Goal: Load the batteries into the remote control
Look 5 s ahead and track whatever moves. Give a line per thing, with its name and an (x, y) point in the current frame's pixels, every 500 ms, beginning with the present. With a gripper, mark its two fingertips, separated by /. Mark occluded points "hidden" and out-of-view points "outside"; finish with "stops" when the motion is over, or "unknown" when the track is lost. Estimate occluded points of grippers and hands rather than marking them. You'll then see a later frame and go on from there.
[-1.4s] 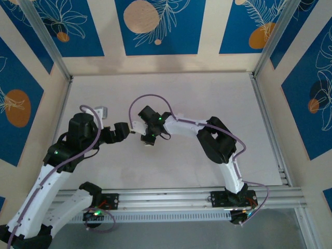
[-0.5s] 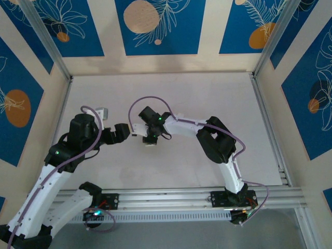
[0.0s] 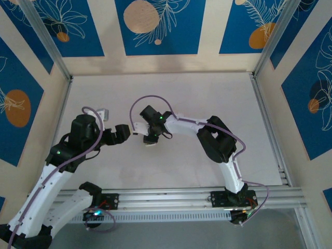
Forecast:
robot's left gripper: (111, 130)/(128, 128) (115, 133)/(131, 130) (130, 143)/(138, 140) (138, 144)/(144, 142) (138, 147)/(143, 145) (141, 147)/(144, 145) (142, 146)/(145, 145) (146, 144)/(147, 144) (146, 145)/(147, 145) (145, 141)/(148, 139) (145, 142)/(147, 140)
robot's right gripper: (146, 141)/(147, 136) (146, 140)/(148, 135) (161, 119)/(164, 120) (152, 126)/(155, 127) (151, 128)/(154, 129) (149, 129)/(154, 130) stops

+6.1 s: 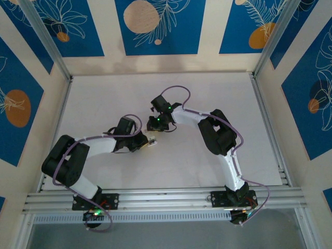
robot's left gripper: (147, 143)/(148, 142) (148, 144)/(150, 142) (145, 143)/(149, 141) (137, 133)/(143, 131) (128, 134)/(137, 131) (127, 137)/(137, 133) (127, 137)/(137, 134) (127, 137)/(137, 133) (127, 136)/(138, 133) (124, 134)/(137, 130) (122, 135)/(138, 131)
robot's right gripper: (149, 130)/(153, 130) (149, 130)/(152, 130) (151, 129)/(155, 130) (154, 134)/(155, 134) (150, 139)/(150, 139) (150, 141)/(151, 141) (150, 140)/(151, 140) (150, 142)/(151, 142) (150, 138)/(154, 138) (173, 109)/(186, 112) (177, 113)/(188, 116)

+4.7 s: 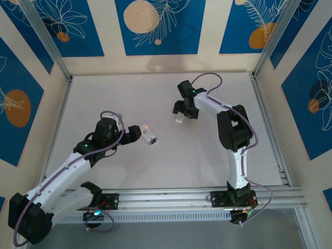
white battery cover: (179, 118) (179, 118) (179, 118) hidden hidden hidden (158, 137) (155, 142) stops
robot's left gripper: (123, 134)/(138, 130) (122, 136)/(138, 131) (122, 137)/(138, 133) (122, 137)/(138, 133) (122, 138)/(138, 134) (121, 137)/(137, 133) (112, 134)/(128, 130) (108, 136)/(125, 132) stops
robot's right gripper: (177, 112)/(190, 116) (175, 115)/(187, 117) (176, 119)/(185, 111) (176, 123)/(184, 113) (178, 120)/(182, 114) (167, 118)/(173, 114) (156, 137)/(163, 132) (153, 143)/(160, 138) (150, 142)/(158, 137) stops

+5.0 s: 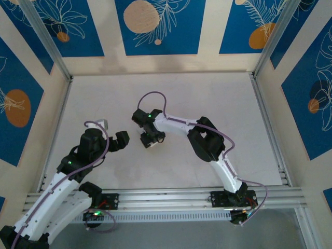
robot's left gripper: (108, 137)/(125, 133) (109, 138)/(126, 134) (120, 134)/(133, 131) (135, 120)/(146, 120) (136, 124)/(147, 124) (138, 126)/(147, 125) (139, 127)/(147, 126) (137, 127)/(148, 126) (116, 112)/(132, 107) (107, 131)/(123, 124) (110, 133)/(124, 125)
robot's right gripper: (149, 144)/(158, 138) (149, 144)/(159, 137) (159, 139)/(167, 137) (159, 138)/(166, 141) (154, 139)/(160, 141) (153, 140)/(158, 142) (153, 140)/(158, 142) (152, 139)/(162, 140) (144, 135)/(160, 129) (142, 140)/(153, 132) (145, 140)/(151, 135)

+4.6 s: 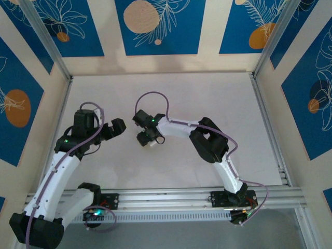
white remote control: (147, 135) (144, 134) (134, 132) (131, 131) (129, 133) (128, 135) (131, 133) (145, 125) (158, 137) (157, 145) (157, 145)
white battery cover: (151, 141) (149, 141) (140, 140) (137, 140) hidden hidden hidden hidden hidden hidden hidden
robot's left gripper: (107, 132)/(123, 125) (110, 133)/(124, 124) (120, 127)/(127, 121) (123, 123)/(125, 121) (120, 125)/(121, 123) (119, 127)/(120, 124) (115, 129)/(120, 122) (102, 116)/(116, 107) (106, 120)/(120, 112) (108, 122)/(122, 114) (104, 124)/(120, 116)
robot's right gripper: (144, 141)/(153, 134) (144, 140)/(151, 135) (131, 134)/(138, 131) (129, 137)/(135, 133) (128, 134)/(140, 123) (128, 143)/(134, 132) (129, 138)/(131, 135) (150, 126)/(153, 125) (156, 143)/(158, 142) (156, 148)/(161, 146) (161, 138)/(173, 135)

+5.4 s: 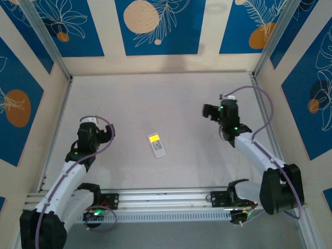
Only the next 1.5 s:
robot's left gripper: (89, 130)/(109, 126) (93, 130)/(111, 129) (97, 121)/(115, 121) (96, 120)/(114, 119)
robot's right gripper: (207, 106)/(225, 109) (211, 117)/(228, 118) (210, 116)/(227, 115) (210, 115)/(226, 115)

